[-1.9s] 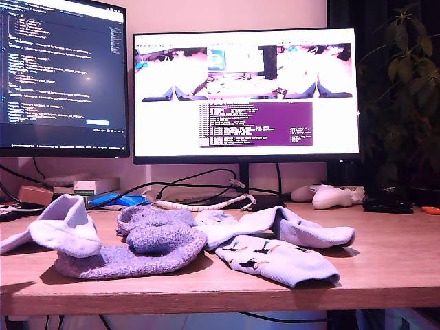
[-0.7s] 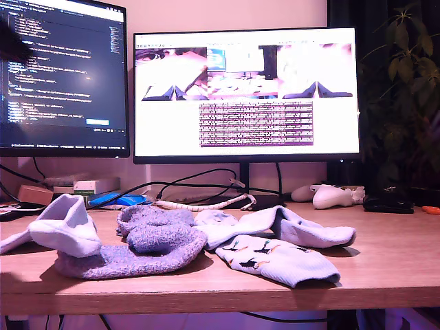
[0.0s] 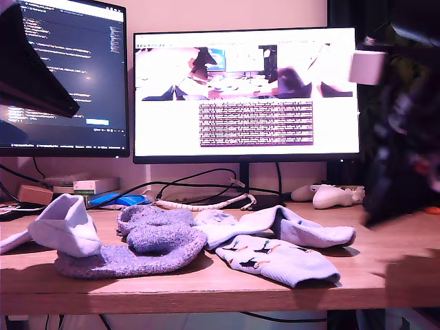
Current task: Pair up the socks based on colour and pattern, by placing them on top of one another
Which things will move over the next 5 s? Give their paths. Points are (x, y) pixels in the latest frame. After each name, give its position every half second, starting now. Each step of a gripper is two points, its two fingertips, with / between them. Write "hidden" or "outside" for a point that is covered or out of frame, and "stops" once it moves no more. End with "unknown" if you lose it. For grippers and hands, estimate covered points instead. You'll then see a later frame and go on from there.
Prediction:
plain white sock: (283, 228) (283, 228) (282, 227) (271, 208) (328, 203) (327, 192) (307, 168) (359, 218) (372, 230) (371, 237) (356, 232)
left gripper: (74, 115)/(79, 108) (73, 116)/(79, 108) (70, 121)/(75, 113) (68, 123)/(74, 115) (68, 124)/(74, 115) (68, 123)/(74, 115) (69, 122)/(74, 114) (69, 122)/(74, 114) (68, 123)/(73, 115) (70, 120)/(75, 112) (70, 120)/(76, 111)
right gripper: (363, 214)/(367, 226) (341, 222)/(349, 252) (332, 234)/(338, 248) (324, 193)/(330, 196) (362, 182)/(367, 184) (353, 158)/(358, 160) (323, 123)/(328, 125) (379, 208)/(384, 209) (378, 216)/(382, 217) (385, 220)/(413, 226) (390, 222)/(411, 227)

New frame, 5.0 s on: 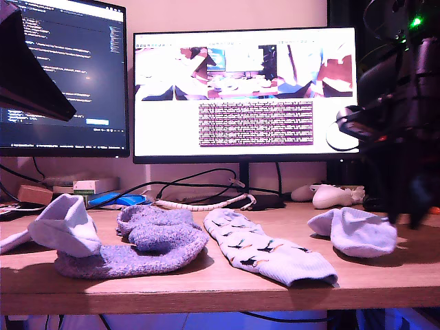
plain white sock: (356, 232) (356, 232) (356, 232) (330, 236) (313, 239) (310, 240) stops
plain white sock: (58, 228) (58, 228) (58, 228) (58, 228) (58, 228) (58, 228) (58, 223) (78, 180) (115, 109) (116, 58) (114, 39)
bird-patterned sock: (265, 250) (265, 250) (265, 250) (263, 251) (260, 252) (256, 253) stops
left gripper: (70, 120)/(76, 111) (71, 119)/(76, 111) (79, 131)/(84, 124) (53, 139)/(57, 134) (42, 167)/(46, 163) (48, 202)/(59, 195) (52, 201)/(64, 193) (74, 139)/(80, 133) (109, 70)/(114, 65) (115, 22)/(120, 18) (115, 4)/(121, 0)
right gripper: (392, 223)/(414, 229) (375, 213)/(382, 214) (353, 196)/(358, 197) (326, 213)/(332, 214) (306, 224)/(312, 225) (294, 225)/(300, 226) (285, 212)/(295, 210) (265, 118)/(287, 120) (151, 105)/(178, 111) (120, 59)/(148, 85) (101, 23)/(126, 63)

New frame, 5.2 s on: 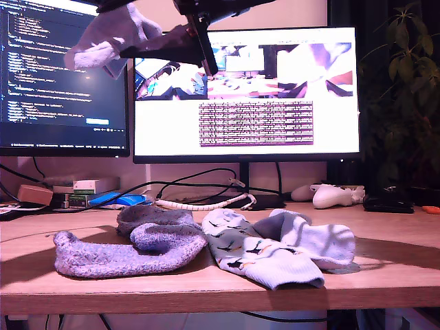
plain white sock: (112, 40) (117, 39) (117, 38) (151, 85) (222, 111) (287, 142) (303, 160) (305, 196) (298, 201) (294, 204) (305, 211)
left gripper: (114, 4)/(120, 0) (116, 2)/(122, 0) (118, 0)/(124, 0) (145, 52)/(150, 48) (209, 89)/(213, 84) (275, 129)/(279, 124) (287, 144)/(291, 139) (287, 192)/(291, 186) (256, 190)/(265, 183) (228, 185)/(240, 176) (231, 184)/(235, 180)
right gripper: (97, 11)/(120, 55) (111, 35)/(134, 66) (120, 41)/(128, 55) (176, 98)/(185, 104) (256, 108)/(262, 109) (312, 126)/(317, 125) (319, 151)/(325, 151) (315, 190)/(321, 190) (312, 192)/(318, 192) (310, 193)/(318, 193) (315, 196)/(332, 199)

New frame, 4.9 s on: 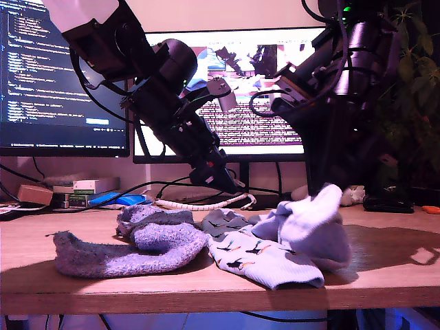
plain white sock: (307, 241) (309, 241) (309, 241) (309, 241) (309, 242) (315, 242) (371, 240) (378, 243) stops
plain white sock: (302, 212) (313, 209) (313, 209) (313, 209) (312, 209) (316, 207) (373, 206) (383, 208) (388, 210) stops
left gripper: (233, 193)/(237, 189) (224, 146)/(228, 143) (196, 134)/(200, 131) (166, 127)/(169, 124) (132, 140)/(137, 134) (134, 138)/(139, 133) (134, 138)/(139, 132) (136, 135)/(141, 130) stops
right gripper: (309, 199)/(322, 199) (337, 184)/(371, 195) (318, 167)/(336, 172) (302, 163)/(306, 163) (293, 204)/(298, 205) (288, 225)/(294, 227) (340, 224)/(346, 225) (335, 189)/(340, 191) (293, 152)/(297, 153) (229, 187)/(233, 189) (223, 220)/(228, 222)

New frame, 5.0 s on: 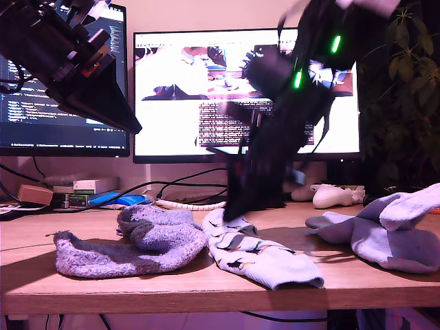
bird-patterned sock: (255, 253) (256, 254) (270, 250) (296, 251) stops
purple knitted sock: (157, 220) (157, 220) (157, 220) (157, 220) (157, 220) (157, 220) (157, 220) (162, 217) (160, 204) (122, 155) (102, 150)
left gripper: (137, 133)/(142, 128) (136, 135)/(141, 130) (135, 138)/(140, 132) (129, 141)/(134, 135) (119, 153)/(127, 147) (114, 204)/(134, 198) (116, 209)/(137, 204) (127, 206)/(140, 202) (132, 185)/(137, 181) (103, 94)/(107, 90) (85, 76)/(90, 72)
right gripper: (223, 220)/(228, 222) (236, 237)/(241, 237) (254, 236)/(260, 237) (274, 230)/(279, 230) (260, 191)/(266, 191) (259, 191)/(265, 192) (258, 190)/(263, 191) (255, 189)/(261, 190) (244, 187)/(250, 189) (199, 180)/(205, 181) (185, 199)/(191, 200)

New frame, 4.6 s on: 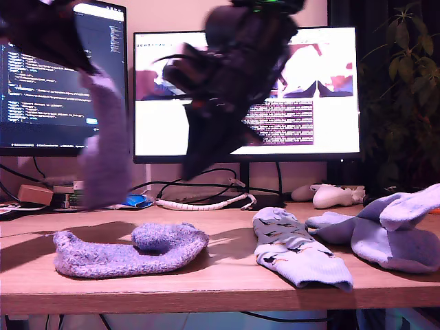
purple knitted sock: (106, 146) (101, 151) (98, 155) (100, 155) (103, 154) (113, 148) (123, 142) (154, 137) (198, 149) (203, 191) (168, 208)
purple knitted sock: (135, 254) (140, 250) (143, 247) (144, 247) (143, 248) (147, 246) (151, 245) (153, 244) (153, 244) (153, 245) (148, 247)
left gripper: (91, 75)/(95, 71) (83, 77)/(88, 72) (78, 78)/(83, 74) (79, 78)/(84, 74) (83, 77)/(88, 72) (93, 70)/(98, 66) (103, 64)/(108, 59) (134, 60)/(139, 56) (173, 81)/(178, 76) (163, 148)/(168, 143) (119, 184)/(125, 179)
right gripper: (181, 179)/(187, 180) (186, 208)/(193, 209) (189, 229)/(196, 230) (186, 231)/(195, 232) (190, 225)/(203, 225) (210, 190)/(220, 190) (230, 156)/(236, 156) (261, 141)/(267, 142) (292, 145)/(297, 147) (290, 145)/(295, 148) (282, 141)/(288, 144)

